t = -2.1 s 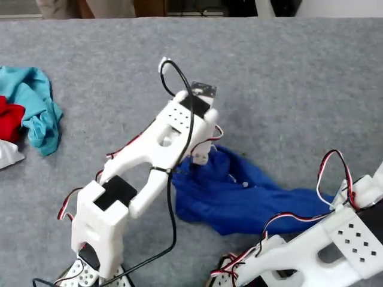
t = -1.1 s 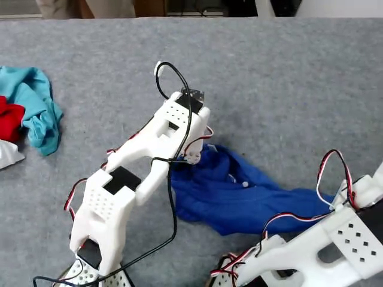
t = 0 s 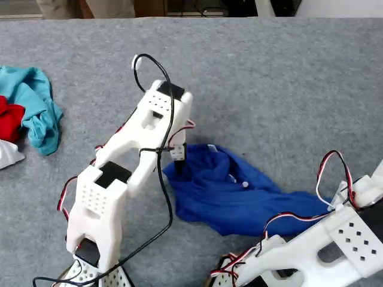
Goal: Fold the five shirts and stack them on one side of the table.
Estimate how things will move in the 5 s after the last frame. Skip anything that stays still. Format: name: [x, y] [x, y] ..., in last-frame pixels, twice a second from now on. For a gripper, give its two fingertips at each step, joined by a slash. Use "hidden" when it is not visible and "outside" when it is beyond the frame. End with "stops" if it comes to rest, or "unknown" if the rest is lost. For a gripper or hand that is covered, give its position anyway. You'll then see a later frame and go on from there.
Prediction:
blue T-shirt with white print: [235, 197] [235, 197] [236, 197] [235, 197] [235, 197] [238, 160] [242, 114] [240, 83] [237, 56] [229, 67] [217, 106]
left gripper: [164, 168]/[179, 175] [165, 170]/[172, 172] [172, 173]/[184, 178] [175, 179]/[182, 181] [172, 173]/[178, 174] [144, 122]/[151, 122] [110, 61]/[118, 59] [92, 31]/[100, 30] [78, 9]/[87, 8] [82, 26]/[89, 26] [102, 72]/[108, 71]
right gripper: [332, 210]/[336, 213] [327, 212]/[331, 215] [327, 212]/[331, 215] [327, 212]/[331, 215] [327, 212]/[331, 215] outside outside outside outside outside [338, 56]/[346, 56]

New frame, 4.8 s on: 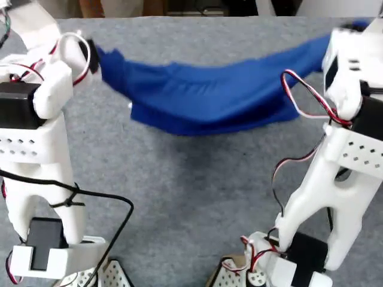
blue T-shirt with white print: [221, 90] [209, 130] [212, 155] [211, 169] [211, 169] [211, 169] [212, 170] [214, 170] [206, 163] [181, 149] [175, 146]
left gripper: [91, 53]/[98, 51] [117, 102]/[124, 100] [126, 169]/[134, 167] [117, 182]/[153, 175] [130, 152]/[161, 146] [143, 121]/[169, 117] [147, 124]/[162, 122] [144, 132]/[149, 133] [139, 139]/[144, 140] [131, 136]/[137, 137] [125, 128]/[145, 127]
right gripper: [352, 25]/[360, 25] [317, 103]/[325, 103] [304, 149]/[312, 149] [281, 178]/[320, 178] [273, 148]/[307, 148] [265, 117]/[295, 117] [258, 120]/[278, 121] [259, 115]/[266, 116] [244, 94]/[251, 95] [203, 66]/[210, 65] [212, 60]/[234, 57]

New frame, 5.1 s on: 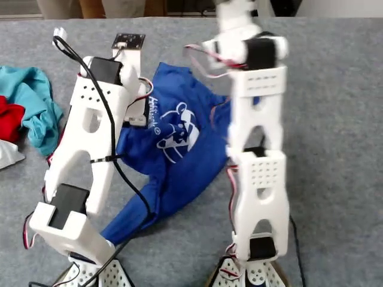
blue T-shirt with white print: [175, 145] [177, 146] [176, 146] [176, 149] [177, 150] [174, 153] [168, 156] [165, 155] [166, 155] [169, 151] [172, 148]
left gripper: [124, 127]/[147, 124] [120, 103]/[165, 93] [142, 93]/[169, 85] [148, 104]/[161, 102] [145, 103]/[151, 103] [139, 104]/[148, 103] [126, 111]/[146, 107] [88, 124]/[134, 108] [78, 125]/[121, 110] [79, 136]/[120, 122] [80, 148]/[120, 134]
right gripper: [217, 60]/[242, 57] [250, 87]/[278, 90] [238, 114]/[264, 115] [245, 115]/[260, 116] [264, 89]/[276, 91] [271, 69]/[291, 72] [260, 73]/[287, 75] [217, 110]/[244, 107] [192, 116]/[215, 112] [211, 113]/[227, 112] [230, 111]/[239, 111]

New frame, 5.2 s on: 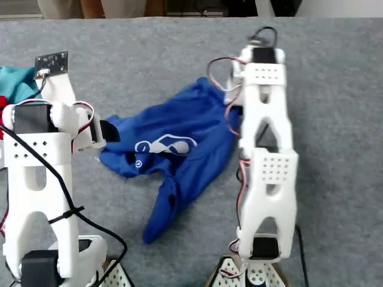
blue T-shirt with white print: [174, 146] [190, 156] [204, 165] [215, 168] [219, 167] [224, 170] [225, 174] [223, 176] [220, 176] stops
left gripper: [81, 152]/[120, 139] [90, 150]/[130, 135] [97, 149]/[135, 133] [98, 128]/[138, 108] [143, 117]/[176, 102] [174, 123]/[198, 118] [179, 133]/[195, 132] [178, 139]/[187, 140] [173, 145]/[178, 146] [171, 150]/[176, 152] [171, 150]/[176, 152]
right gripper: [237, 110]/[244, 111] [271, 143]/[277, 146] [294, 167]/[299, 170] [309, 162]/[314, 166] [316, 143]/[323, 147] [316, 161]/[335, 173] [306, 164]/[332, 180] [293, 141]/[317, 152] [281, 135]/[304, 145] [291, 121]/[313, 130] [286, 125]/[307, 134]

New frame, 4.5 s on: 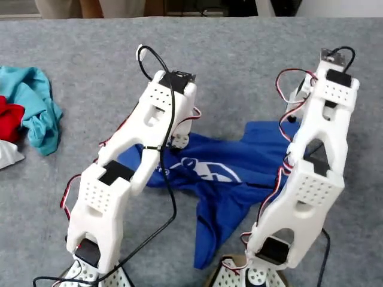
blue T-shirt with white print: [220, 176] [220, 176] [220, 176] [221, 174] [222, 171] [227, 169] [230, 167] [230, 167] [230, 167] [229, 161] [226, 132]
left gripper: [171, 150]/[176, 152] [171, 150]/[176, 152] [171, 150]/[176, 152] [165, 151]/[178, 157] [144, 135]/[166, 138] [155, 127]/[179, 126] [156, 120]/[181, 118] [149, 120]/[172, 120] [153, 127]/[168, 128] [163, 100]/[169, 101] [170, 43]/[177, 43]
right gripper: [291, 121]/[313, 130] [286, 125]/[307, 134] [289, 127]/[298, 132] [301, 119]/[307, 122] [303, 111]/[309, 114] [309, 99]/[315, 102] [312, 91]/[318, 94] [312, 91]/[318, 94] [312, 91]/[318, 94] [313, 82]/[319, 85] [324, 30]/[330, 32]

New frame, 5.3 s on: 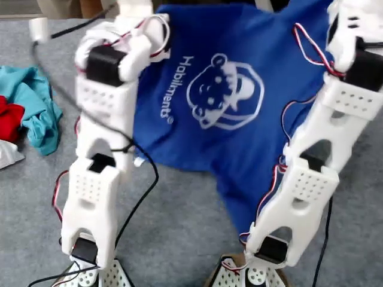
blue T-shirt with white print: [230, 96] [230, 104] [230, 112] [229, 121] [224, 132] [215, 111] [206, 117] [206, 123] [209, 135] [212, 146] [212, 148]
left gripper: [160, 13]/[168, 13] [107, 41]/[116, 40] [55, 68]/[65, 67] [28, 92]/[40, 91] [42, 109]/[54, 110] [72, 63]/[84, 66] [86, 67]/[97, 69] [92, 87]/[102, 88] [99, 111]/[107, 112] [115, 141]/[123, 142] [114, 164]/[121, 166]
right gripper: outside outside outside outside outside outside [305, 2]/[314, 4] [300, 22]/[309, 22] [301, 51]/[309, 51] [304, 84]/[311, 85] [299, 105]/[306, 106]

